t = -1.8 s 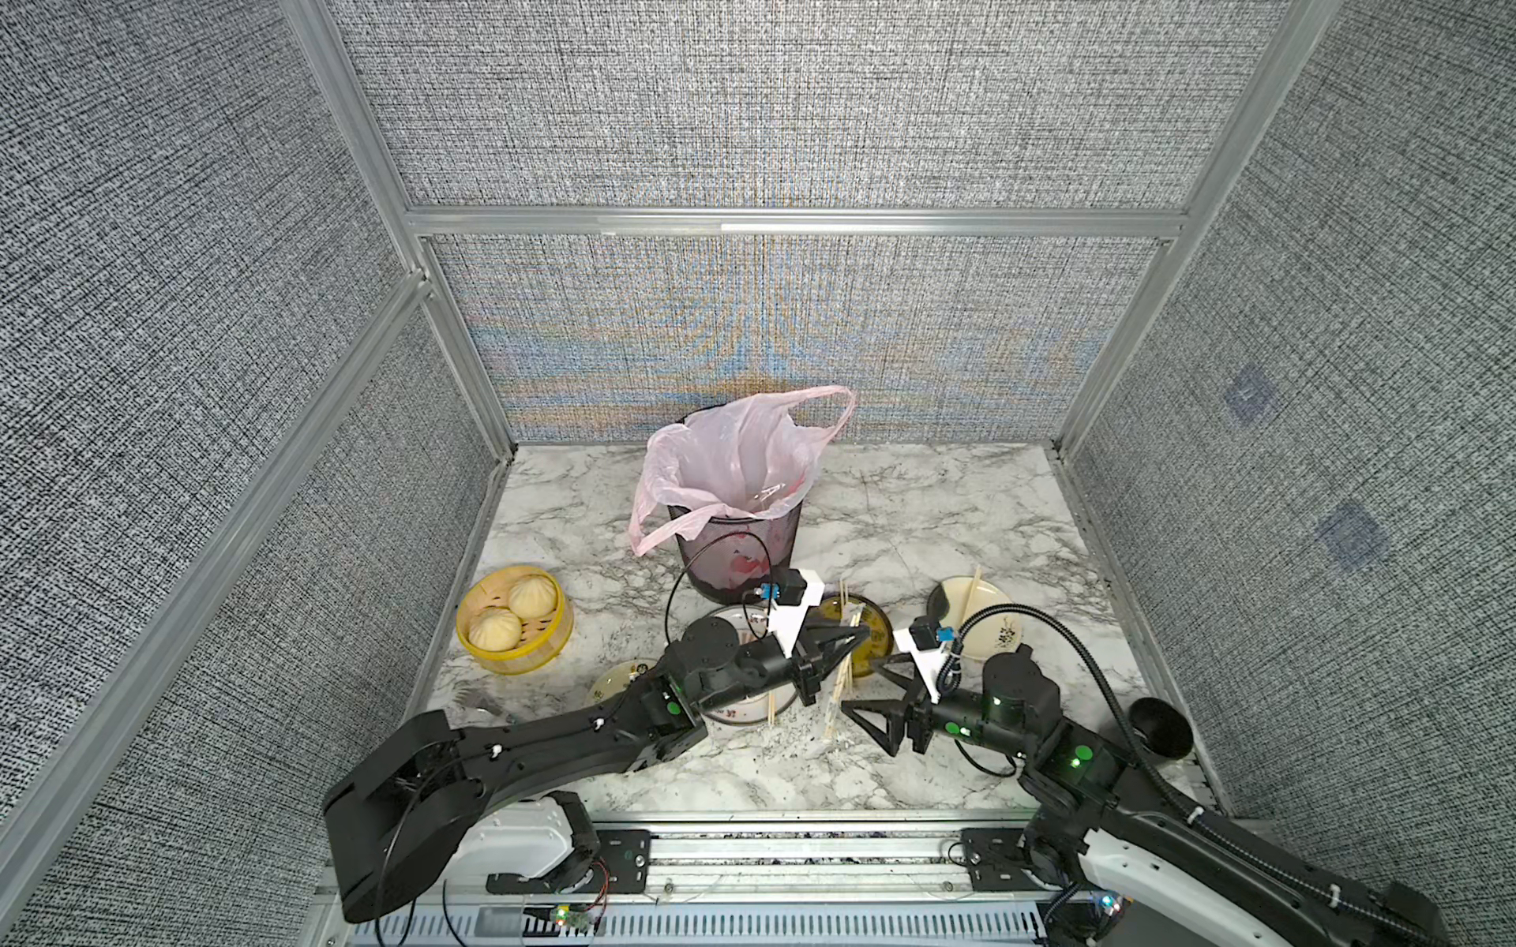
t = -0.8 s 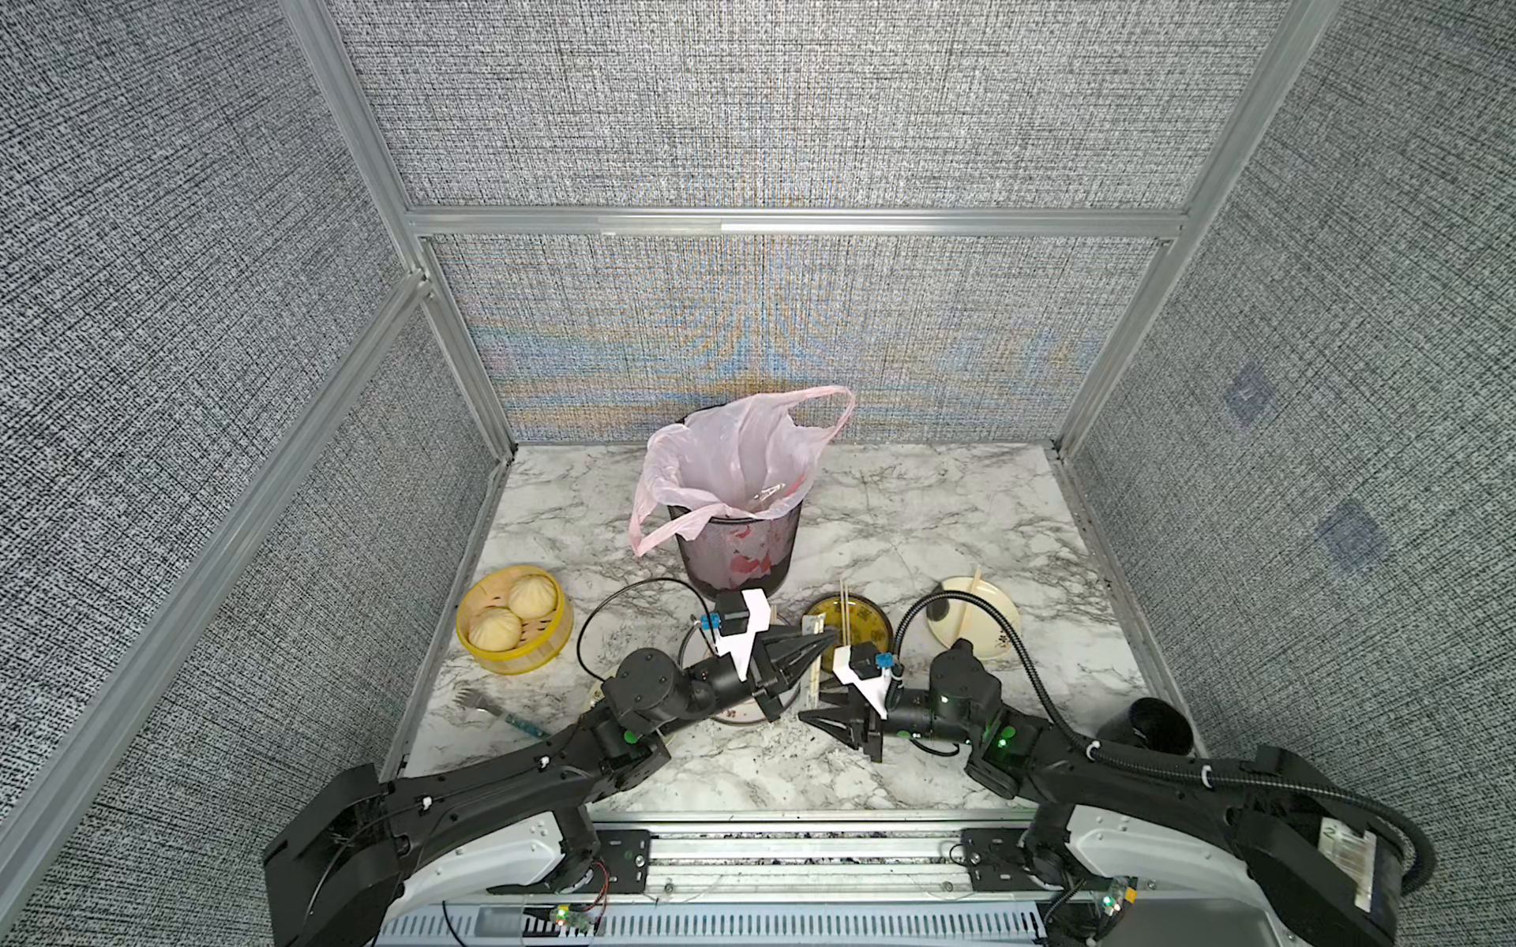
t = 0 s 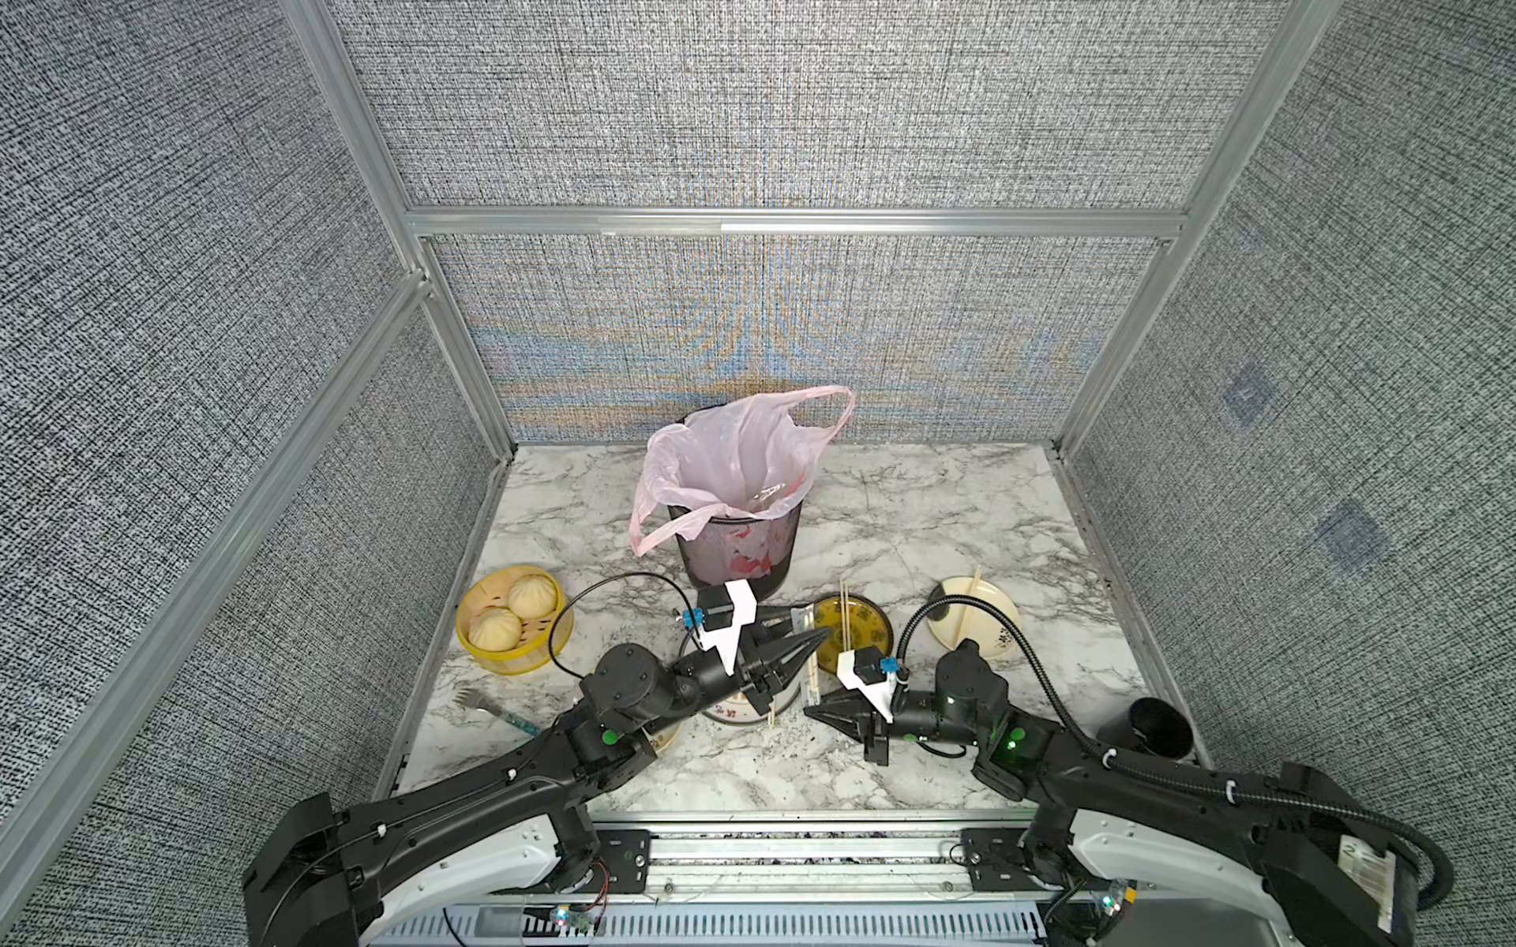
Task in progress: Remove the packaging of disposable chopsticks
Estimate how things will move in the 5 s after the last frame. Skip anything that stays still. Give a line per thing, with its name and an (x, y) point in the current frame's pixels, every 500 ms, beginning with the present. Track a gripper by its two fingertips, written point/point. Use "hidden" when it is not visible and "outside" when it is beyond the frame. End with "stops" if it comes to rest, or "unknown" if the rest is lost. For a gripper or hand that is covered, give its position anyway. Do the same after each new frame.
robot's left gripper: (816, 606)/(828, 627) (835, 614)/(837, 618) (839, 621)/(841, 625) (843, 628)/(845, 633) (836, 659)/(838, 665) (834, 634)/(843, 654) (843, 598)/(858, 627) (861, 616)/(863, 618) stops

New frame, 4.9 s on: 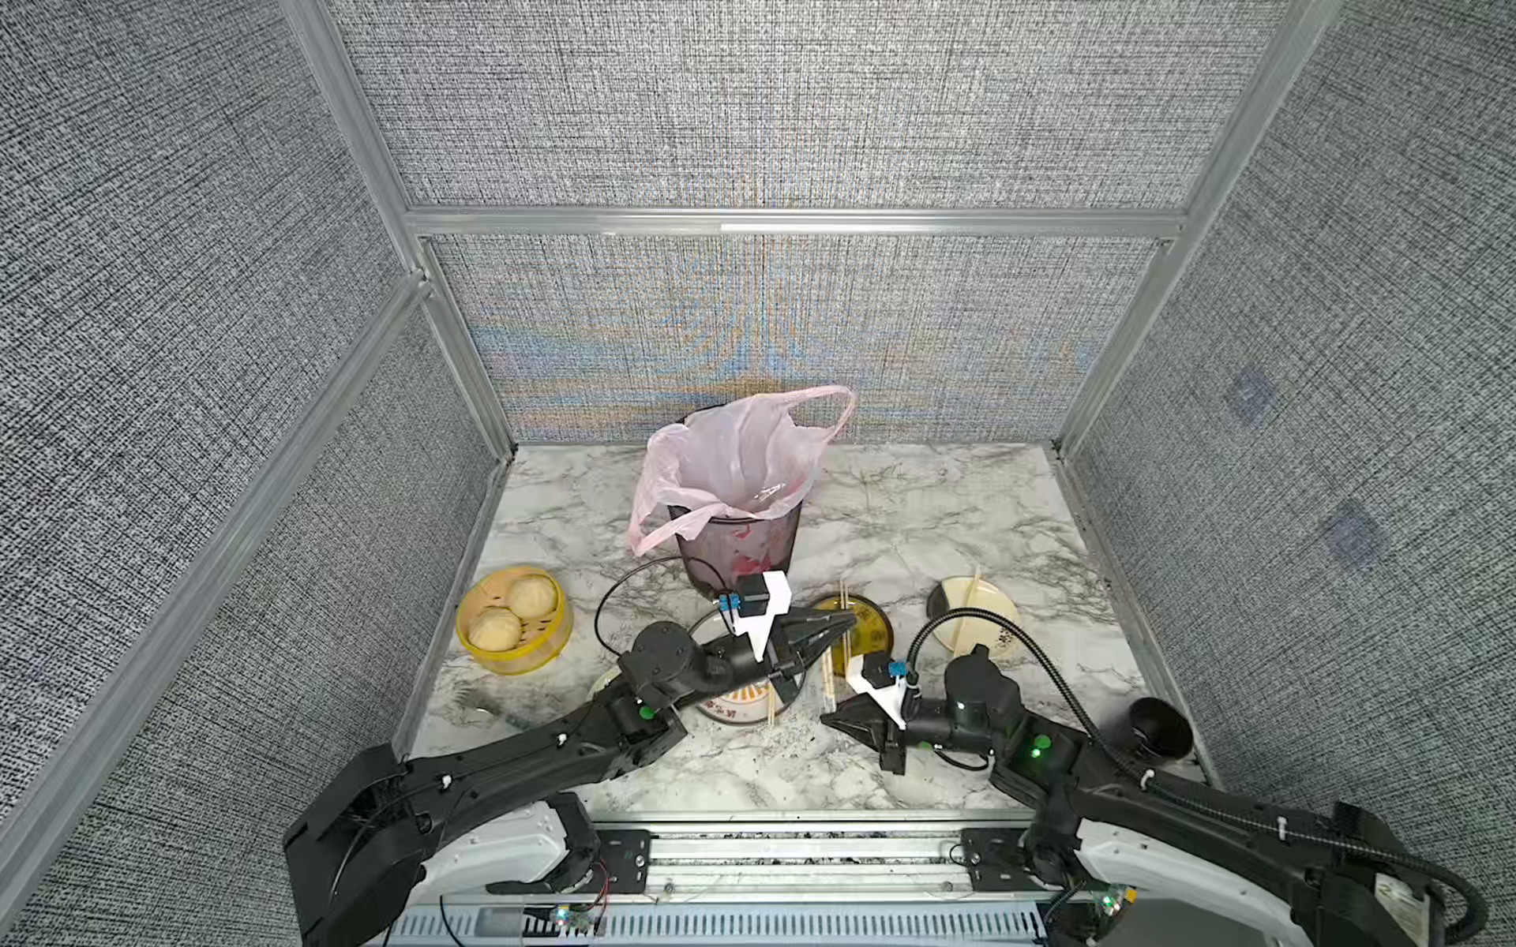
wooden disposable chopsticks: (829, 668) (831, 669) (833, 669) (839, 669) (849, 664) (853, 659) (853, 662) (855, 664) (853, 656) (864, 638) (868, 642)
clear plastic chopstick wrapper: (829, 675) (831, 676) (833, 677) (839, 677) (849, 674) (853, 671) (853, 674) (855, 679) (855, 677) (863, 666) (865, 668)
robot's left gripper: (855, 621)/(856, 624) (855, 626)/(857, 631) (851, 631)/(852, 634) (873, 635)/(874, 638) (885, 647)/(886, 654) (889, 641)/(890, 645) (883, 644)/(883, 648) (881, 657)/(882, 660) (880, 660)/(881, 665) (889, 661)/(889, 666) (883, 638)/(889, 664)
robot's right gripper: (820, 714)/(820, 712) (824, 720)/(824, 718) (827, 724)/(827, 721) (829, 718)/(830, 715) (836, 697)/(837, 695) (837, 696)/(838, 693) (841, 706)/(842, 703) (846, 719)/(846, 716) (847, 717)/(847, 714) (848, 678)/(848, 676) (856, 676)/(857, 674)

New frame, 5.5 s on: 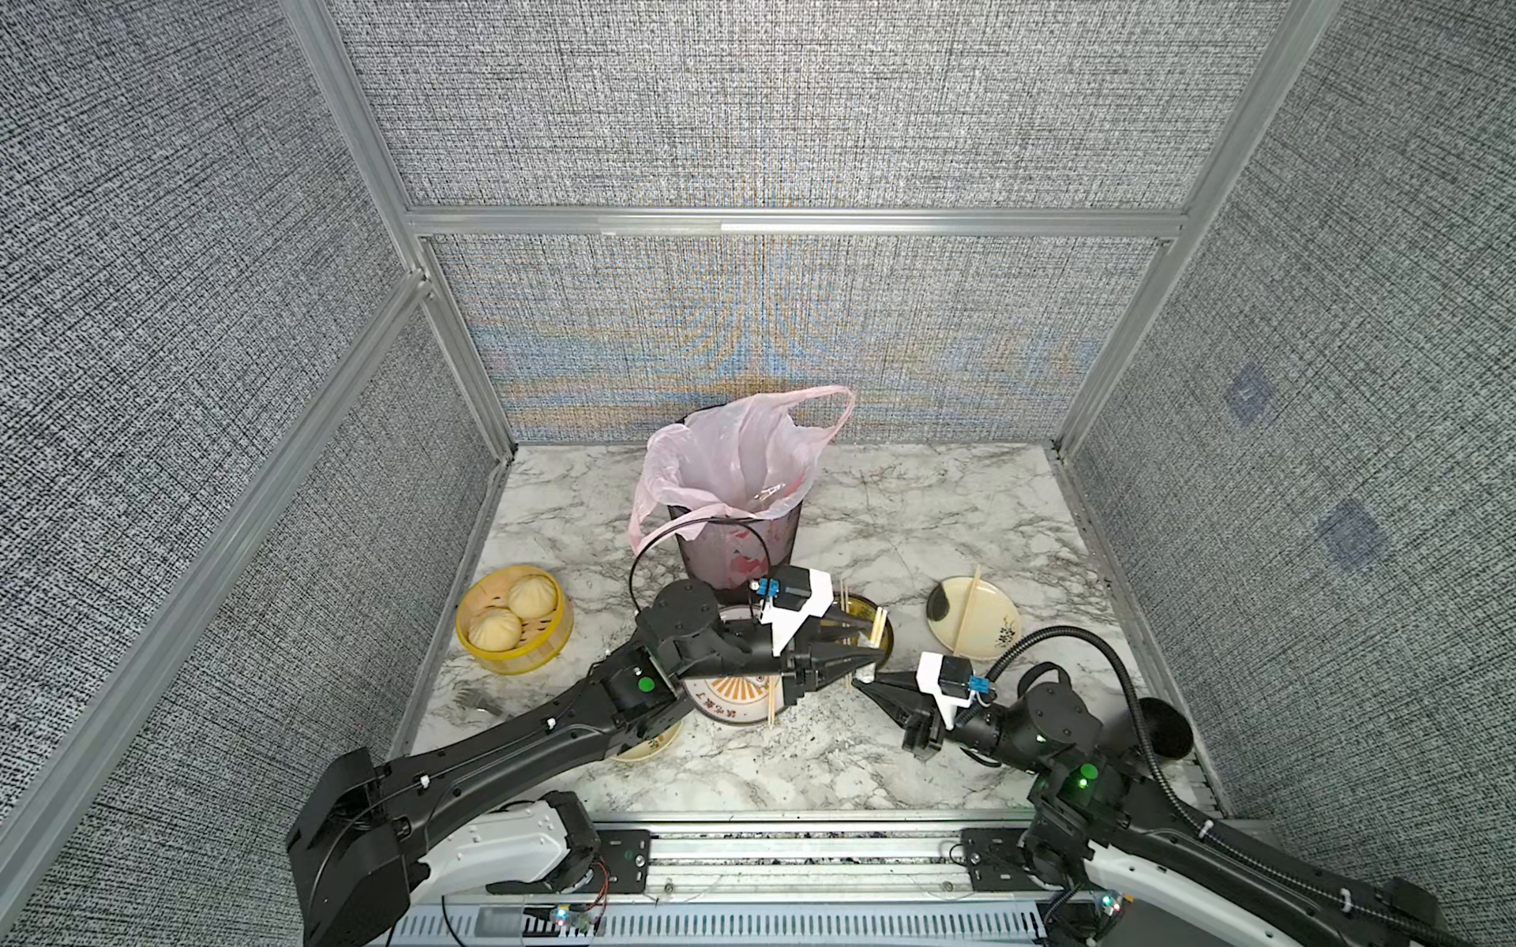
wooden disposable chopsticks: (872, 646) (873, 642) (868, 641) (855, 640) (855, 646) (855, 649) (857, 647) (857, 635) (864, 619) (883, 606) (888, 613)
clear plastic chopstick wrapper: (867, 670) (865, 668) (861, 671) (848, 682) (846, 687) (846, 687) (848, 687) (853, 680) (857, 682) (839, 664) (776, 517)
robot's left gripper: (878, 626)/(882, 650) (880, 644)/(880, 647) (875, 668)/(876, 672) (859, 675)/(860, 679) (856, 685)/(857, 689) (855, 688)/(857, 691) (856, 687)/(857, 690) (867, 672)/(868, 675) (868, 672)/(870, 677) (855, 696)/(856, 699) (771, 476)/(774, 478)
robot's right gripper: (852, 679)/(853, 676) (851, 684)/(852, 681) (849, 682)/(850, 680) (846, 699)/(868, 635) (843, 662)/(847, 641) (845, 656)/(845, 650) (842, 656)/(842, 654) (848, 634)/(848, 632) (849, 623)/(849, 621) (876, 597)/(876, 594) (877, 608)/(878, 606)

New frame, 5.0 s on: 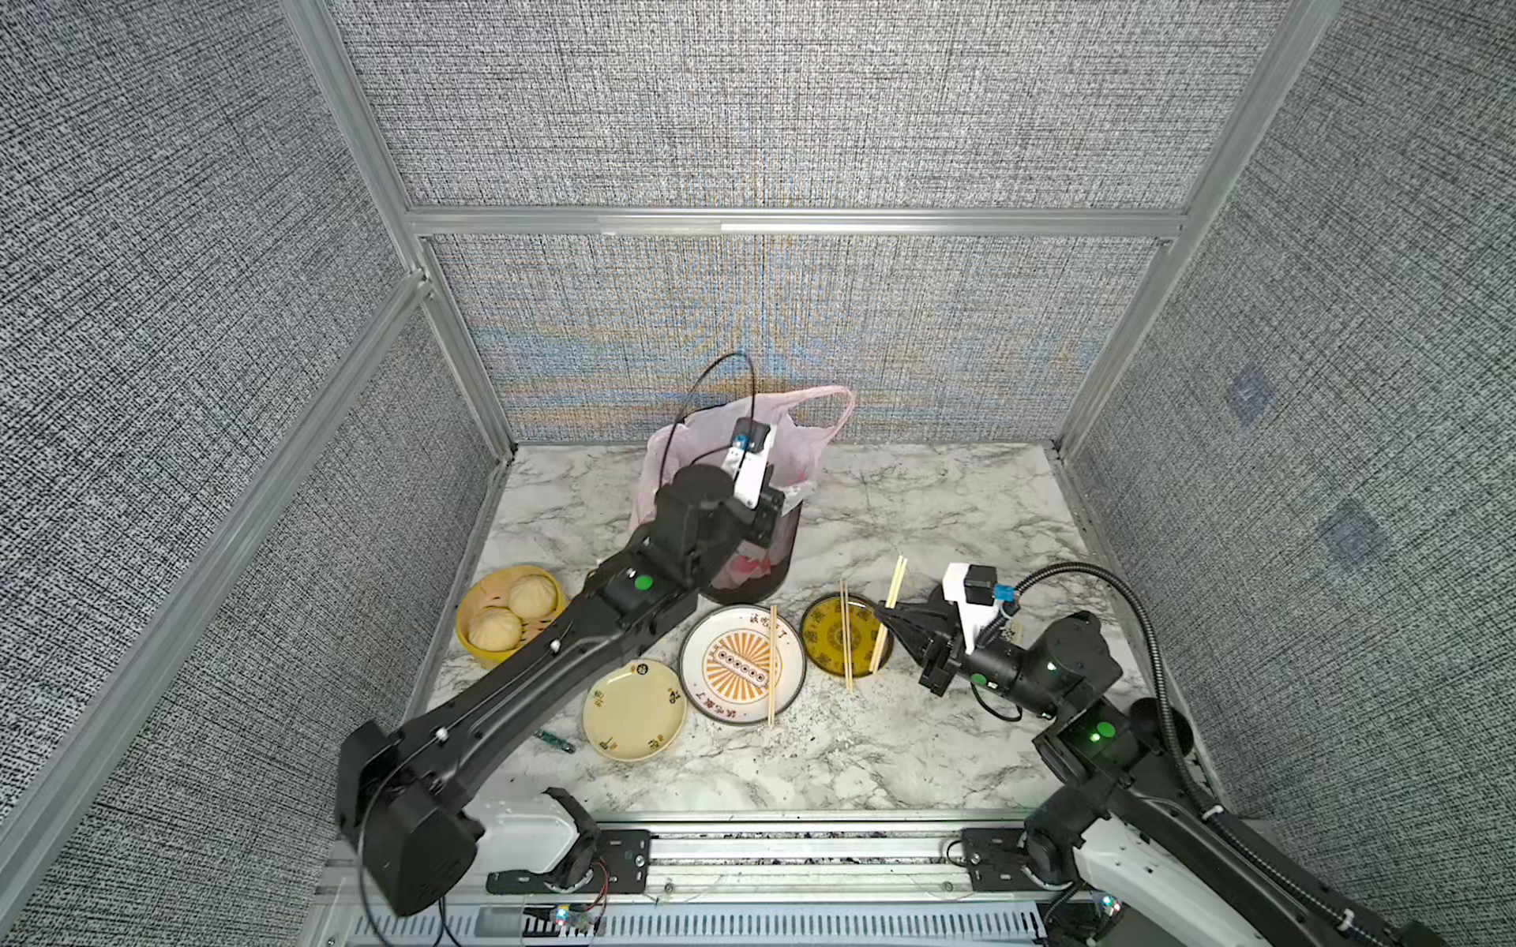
wooden disposable chopsticks: (888, 613) (886, 615) (882, 616) (879, 616) (879, 616) (879, 616) (877, 616) (874, 616) (821, 635) (736, 670) (676, 697)
robot's left gripper: (770, 466)/(772, 468) (714, 444)/(753, 459) (713, 430)/(739, 438) (683, 434)/(735, 451) (637, 447)/(692, 460) (632, 450)/(686, 460) (649, 452)/(701, 463) (626, 474)/(687, 482) (598, 485)/(665, 487) (616, 586)/(659, 585) (580, 630)/(615, 620)
robot's right gripper: (876, 609)/(877, 607) (875, 611)/(876, 609) (873, 610)/(874, 608) (867, 610)/(868, 608) (865, 611)/(866, 609) (866, 610)/(867, 608) (865, 611)/(866, 609) (864, 612)/(865, 610) (810, 625)/(811, 624) (727, 664)/(728, 663) (660, 684)/(661, 683)

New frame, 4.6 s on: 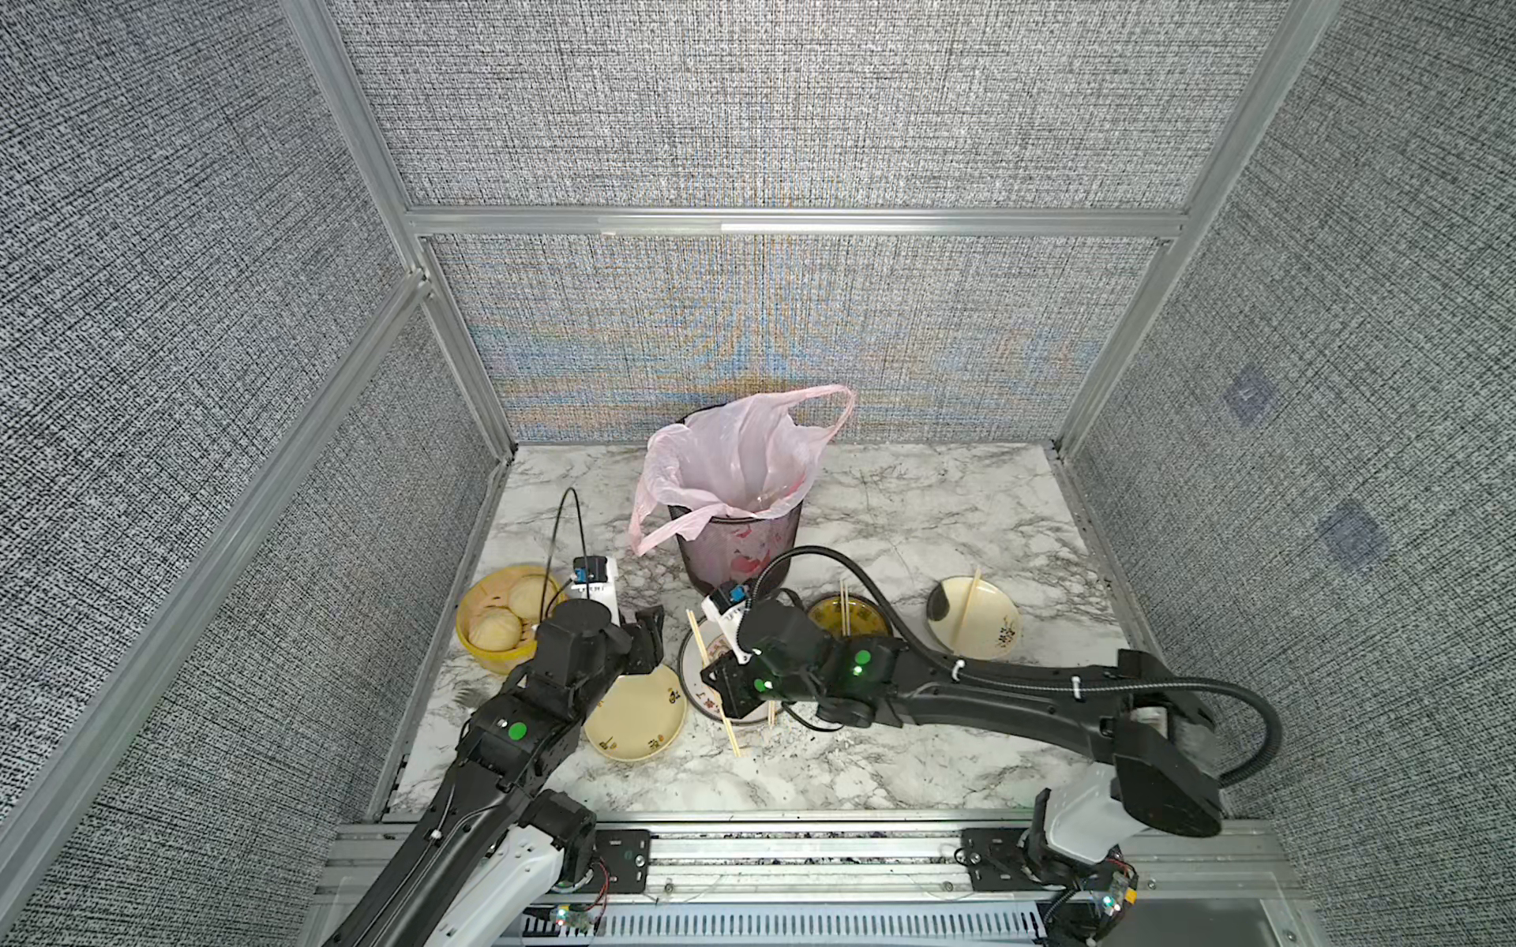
wooden disposable chopsticks: (713, 679) (663, 703) (654, 701) (656, 698) stops
robot's left gripper: (621, 613)/(661, 611) (569, 633)/(602, 621) (551, 595)/(582, 579) (571, 591)/(602, 577) (577, 593)/(608, 581) (581, 591)/(612, 580) (578, 591)/(610, 579) (577, 586)/(609, 574) stops
robot's right gripper: (704, 673)/(705, 672) (652, 686)/(654, 684) (642, 687)/(644, 686) (648, 682)/(650, 681) (649, 684)/(651, 683) (652, 684)/(659, 681) stops

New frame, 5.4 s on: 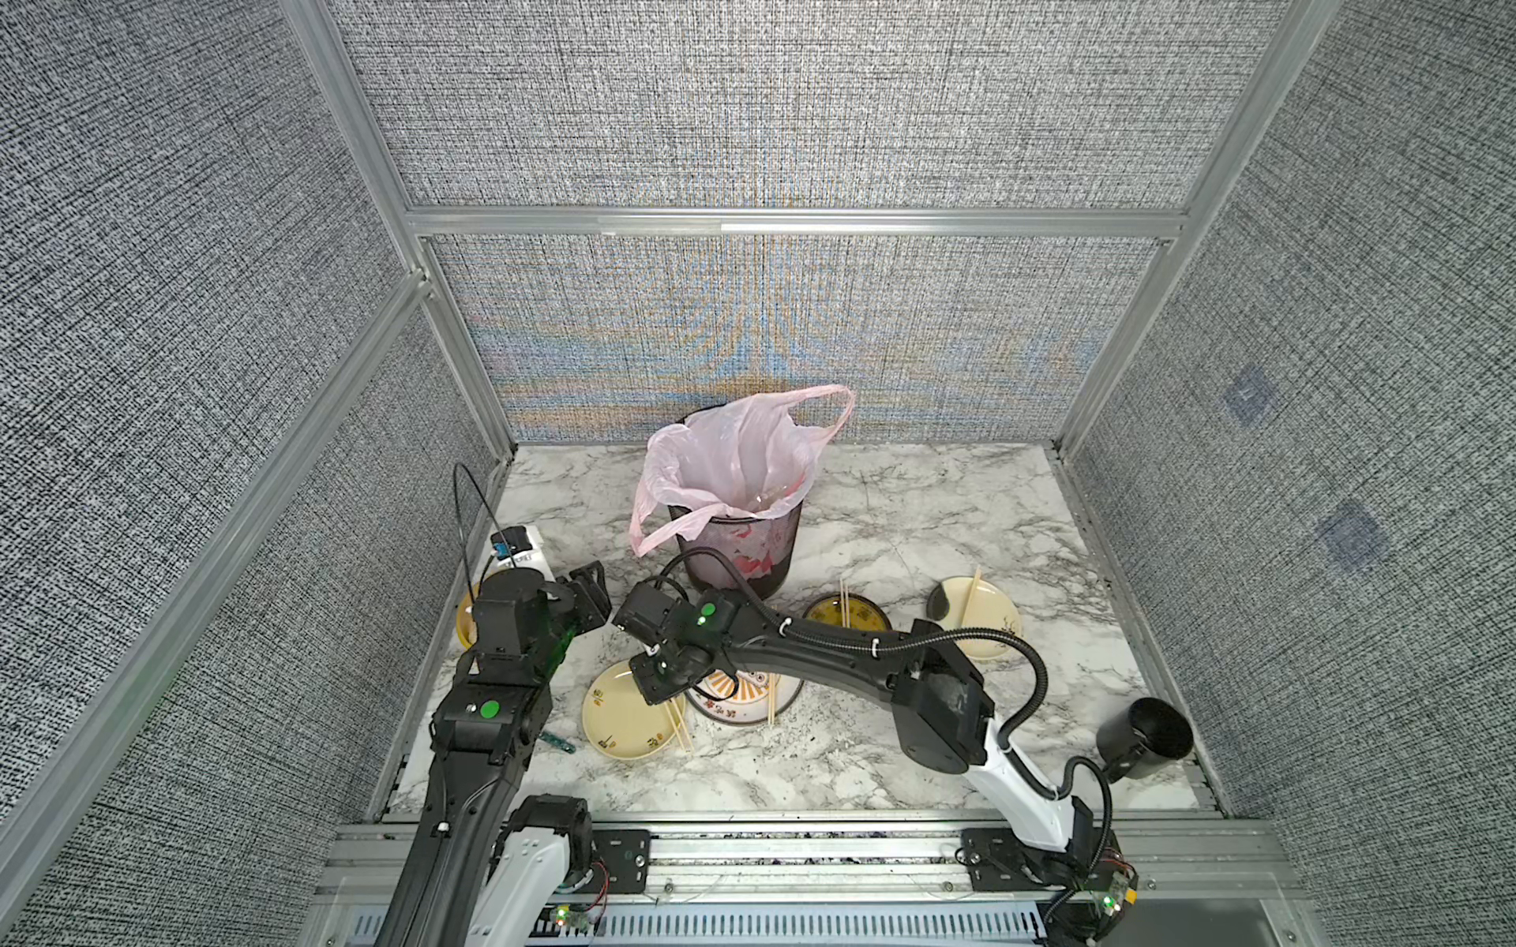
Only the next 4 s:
robot's left gripper: (566, 578)/(599, 565) (563, 575)/(595, 562) (581, 581)/(615, 569) (625, 594)/(674, 590) (546, 591)/(614, 575) (540, 565)/(604, 555) (536, 538)/(597, 530) (557, 520)/(617, 525) (580, 579)/(637, 580)
robot's right gripper: (647, 686)/(662, 679) (653, 670)/(671, 661) (676, 663)/(694, 651) (779, 631)/(823, 608) (958, 567)/(1023, 566) (962, 578)/(1024, 571) (954, 583)/(1013, 580) (956, 574)/(1014, 574) (957, 571)/(1016, 573)

